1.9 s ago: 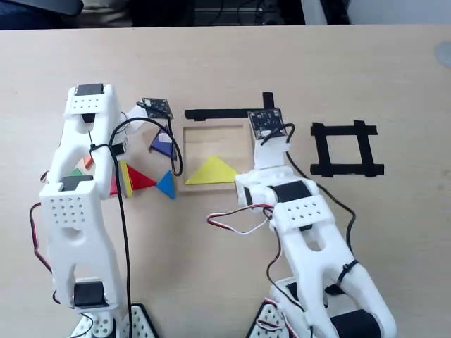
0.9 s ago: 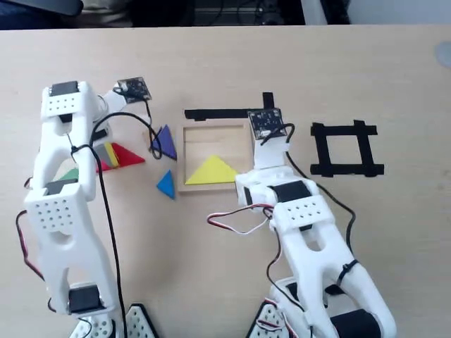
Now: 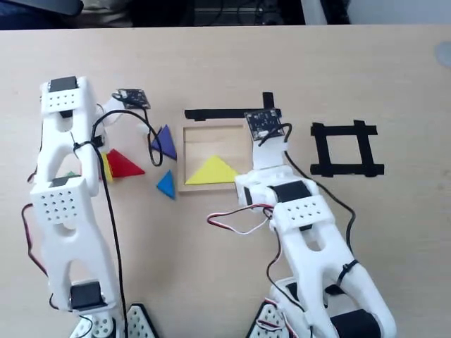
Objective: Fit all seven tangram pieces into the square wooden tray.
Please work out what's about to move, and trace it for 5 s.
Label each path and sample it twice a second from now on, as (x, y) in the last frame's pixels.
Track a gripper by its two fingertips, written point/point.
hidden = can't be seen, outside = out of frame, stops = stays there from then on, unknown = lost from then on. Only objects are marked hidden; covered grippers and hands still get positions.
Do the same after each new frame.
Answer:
large red triangle: (118, 168) (119, 169) (119, 170) (119, 170) (118, 168) (117, 165) (117, 164) (118, 168) (121, 182) stops
orange parallelogram: hidden (97, 156) (97, 156) (97, 156) (94, 158) (91, 160) (89, 161) (89, 160) (87, 156) stops
left gripper: (104, 182)/(111, 181) (115, 175)/(122, 175) (121, 179)/(127, 178) (126, 180)/(133, 179) (121, 178)/(128, 177) (116, 176)/(123, 175) (113, 176)/(120, 174) (113, 181)/(119, 180) (111, 196)/(117, 195) (112, 191)/(119, 190) (114, 191)/(120, 189)
right gripper: (259, 176)/(268, 175) (259, 176)/(268, 175) (259, 176)/(268, 175) (259, 176)/(268, 175) (259, 177)/(268, 175) (259, 177)/(268, 176) (259, 177)/(268, 176) (259, 177)/(268, 176) (259, 178)/(267, 176) (254, 180)/(263, 178) (212, 193)/(219, 188)

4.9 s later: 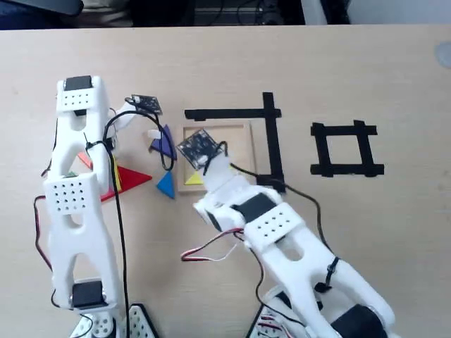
right gripper: (219, 195)/(226, 190) (182, 187)/(189, 180) (155, 180)/(162, 173) (154, 185)/(162, 178) (152, 188)/(161, 180) (144, 183)/(154, 174) (142, 183)/(153, 173) (138, 183)/(151, 173) stops

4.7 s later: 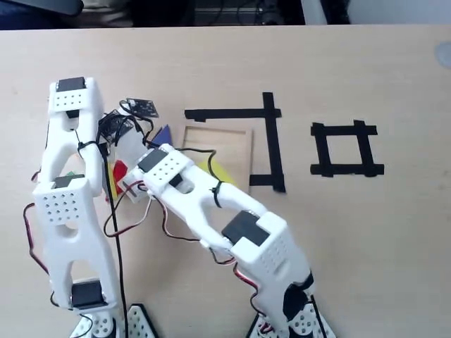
left gripper: (110, 199)/(116, 198) (116, 180)/(122, 179) (121, 180)/(128, 178) (127, 183)/(133, 181) (127, 184)/(133, 182) (126, 185)/(133, 183) (113, 168)/(118, 165) (95, 192)/(100, 188) (77, 216)/(82, 211) (66, 235)/(71, 230) (66, 245)/(70, 240)
right gripper: (137, 182)/(149, 173) (138, 181)/(151, 171) (140, 181)/(152, 171) (141, 181)/(154, 171) (141, 181)/(154, 171) (141, 181)/(154, 171) (149, 186)/(162, 176) (152, 178)/(167, 169) (155, 171)/(171, 162) (158, 167)/(176, 159) (162, 169)/(180, 161)

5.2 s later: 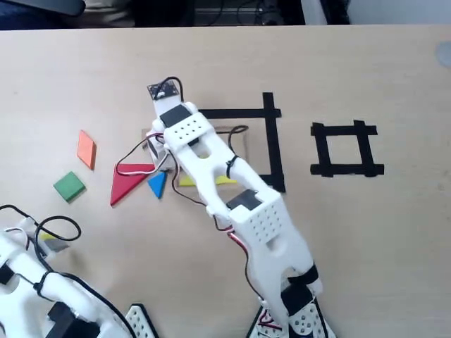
square wooden tray: (211, 159) (218, 159) (220, 157) (220, 157) (221, 157) (214, 156) (213, 157) (217, 158) stops
large yellow triangle: (209, 175) (219, 177) (221, 174) (221, 174) (221, 174) (222, 171) (222, 170) (219, 174) stops
left gripper: (66, 249)/(70, 244) (67, 248)/(70, 244) (67, 248)/(70, 244) (58, 249)/(61, 244) (51, 249)/(55, 244) stops
right gripper: (163, 170)/(181, 162) (178, 179)/(192, 173) (178, 173)/(191, 167) (168, 158)/(187, 149) (160, 150)/(184, 139) (151, 159)/(174, 146) (151, 158)/(173, 145) (158, 151)/(181, 140) (153, 160)/(176, 148) (152, 165)/(175, 152) (154, 168)/(175, 155)

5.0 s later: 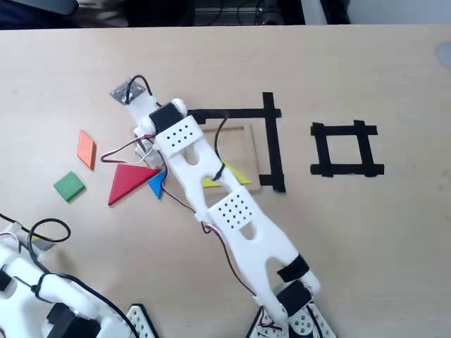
purple triangle: hidden hidden (152, 146) (156, 148) (168, 158) (173, 162) (173, 162) (173, 162) (173, 162) (173, 162) (168, 166)
left gripper: (51, 249)/(55, 244) (51, 249)/(55, 244) (51, 249)/(55, 244) (51, 249)/(55, 244) (51, 249)/(55, 244) (51, 249)/(55, 244) (70, 232)/(83, 228) (102, 202)/(130, 202) (134, 173)/(176, 175) (135, 154)/(174, 153) (129, 155)/(168, 156)
right gripper: (154, 168)/(175, 155) (143, 154)/(165, 142) (136, 145)/(158, 132) (141, 152)/(162, 138) (157, 161)/(178, 148) (158, 167)/(179, 154) (194, 168)/(216, 158) (260, 164)/(282, 161) (325, 161)/(347, 163) (310, 168)/(328, 169) (309, 168)/(328, 168)

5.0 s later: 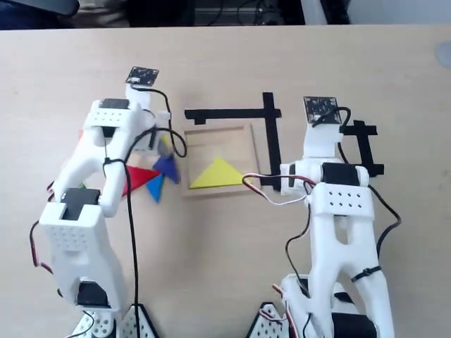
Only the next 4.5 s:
large red triangle: (128, 180) (126, 186) (126, 187) (126, 187) (126, 187) (126, 187) (126, 189) (126, 193) stops
small blue triangle: (156, 187) (147, 204) (146, 206) (146, 206) (146, 206) (146, 206) (146, 208) (147, 212) stops
purple triangle: (168, 166) (151, 177) (149, 177) (148, 174) (147, 171) (144, 168) (141, 169) (140, 170) (141, 168) (142, 166)
left gripper: (129, 155)/(168, 156) (117, 159)/(154, 167) (133, 169)/(171, 174) (133, 169)/(173, 172) (129, 166)/(169, 168) (122, 167)/(160, 163) (117, 171)/(152, 164) (120, 173)/(155, 167) (121, 170)/(155, 164) (123, 167)/(156, 161)

